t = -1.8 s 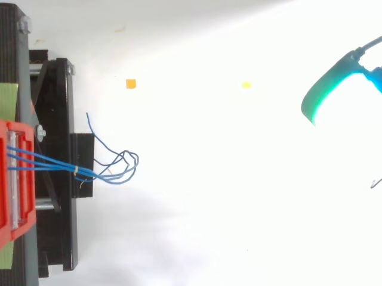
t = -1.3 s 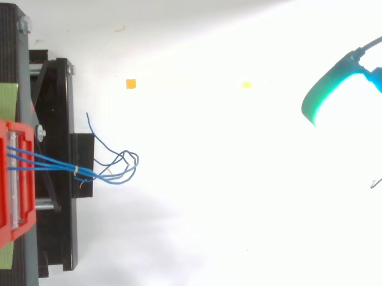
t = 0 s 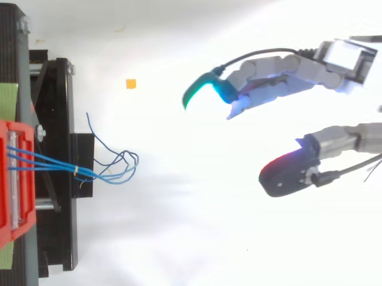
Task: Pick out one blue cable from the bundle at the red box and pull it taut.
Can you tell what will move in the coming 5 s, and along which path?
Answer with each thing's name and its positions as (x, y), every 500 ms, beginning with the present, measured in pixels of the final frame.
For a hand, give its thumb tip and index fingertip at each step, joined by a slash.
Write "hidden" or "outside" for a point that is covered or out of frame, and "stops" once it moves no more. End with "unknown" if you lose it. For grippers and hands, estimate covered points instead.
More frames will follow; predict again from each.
blue cable: (98, 175) (98, 175) (98, 175) (98, 175) (98, 175) (99, 175) (100, 176) (101, 176) (101, 179) (103, 189) (103, 190)
blue cable: (95, 175) (95, 175) (95, 175) (95, 175) (95, 175) (96, 175) (97, 175) (98, 176) (99, 181) (99, 191) (100, 192)
blue cable: (100, 178) (100, 178) (100, 178) (100, 178) (100, 178) (101, 178) (102, 178) (103, 178) (101, 184) (101, 194) (102, 195)
robot hand: (258, 173)/(192, 117) (207, 159)/(149, 92) (155, 182)/(103, 126) (141, 195)/(91, 150) (127, 197)/(76, 156) (119, 201)/(71, 165) (117, 206)/(74, 177) (116, 212)/(78, 189) (111, 216)/(82, 198) (112, 222)/(87, 211) (111, 218)/(92, 213)

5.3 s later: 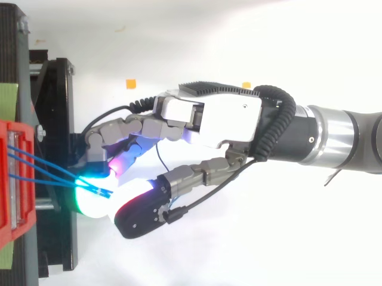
blue cable: (104, 191) (101, 200) (101, 199) (100, 200) (100, 201) (100, 198) (100, 198) (101, 198) (102, 200) (103, 203) (104, 203)
blue cable: (100, 192) (98, 201) (98, 202) (97, 203) (97, 205) (97, 205) (96, 209) (96, 211) (93, 218) (87, 227) (86, 230)
blue cable: (102, 195) (100, 203) (100, 204) (99, 205) (98, 207) (98, 208) (97, 213) (96, 215) (91, 225) (83, 237) (82, 234)
robot hand: (110, 215)/(95, 214) (114, 227)/(96, 223) (112, 220)/(97, 224) (110, 222)/(97, 224) (113, 228)/(98, 226) (116, 232)/(101, 224) (122, 240)/(105, 226) (127, 246)/(108, 227) (124, 244)/(106, 227) (118, 238)/(103, 227) (120, 239)/(103, 228)

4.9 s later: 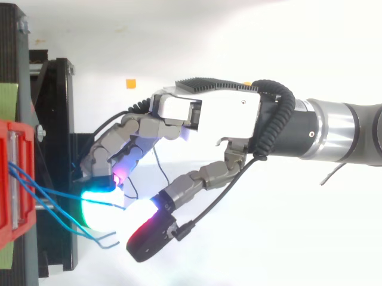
blue cable: (104, 203) (104, 203) (104, 203) (104, 203) (104, 204) (106, 204) (107, 204) (109, 206) (113, 208) (117, 210) (121, 204)
blue cable: (86, 231) (85, 230) (85, 230) (85, 230) (85, 229) (84, 226) (84, 222) (84, 223) (86, 224) (88, 226) (93, 225)
blue cable: (82, 234) (82, 234) (82, 234) (82, 234) (82, 233) (82, 229) (81, 225) (82, 225) (84, 226) (87, 228) (91, 226)
robot hand: (121, 241)/(103, 228) (118, 232)/(103, 229) (115, 227)/(103, 229) (112, 223)/(103, 229) (110, 219)/(104, 229) (112, 218)/(107, 228) (115, 218)/(110, 228) (119, 219)/(115, 228) (129, 220)/(125, 231) (141, 219)/(138, 236) (141, 207)/(140, 232)

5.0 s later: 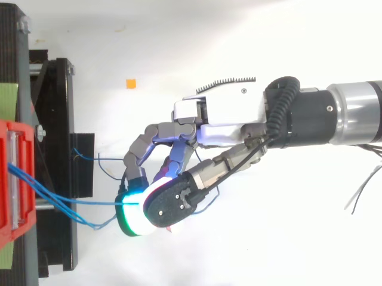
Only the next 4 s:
blue cable: (121, 204) (123, 198) (132, 186) (137, 177) stops
blue cable: (93, 225) (95, 222) (109, 207) (116, 198) stops
blue cable: (91, 226) (94, 223) (108, 211) (117, 202) stops
robot hand: (141, 207)/(140, 232) (146, 200)/(145, 226) (187, 186)/(183, 212) (210, 176)/(204, 201) (208, 173)/(201, 197) stops

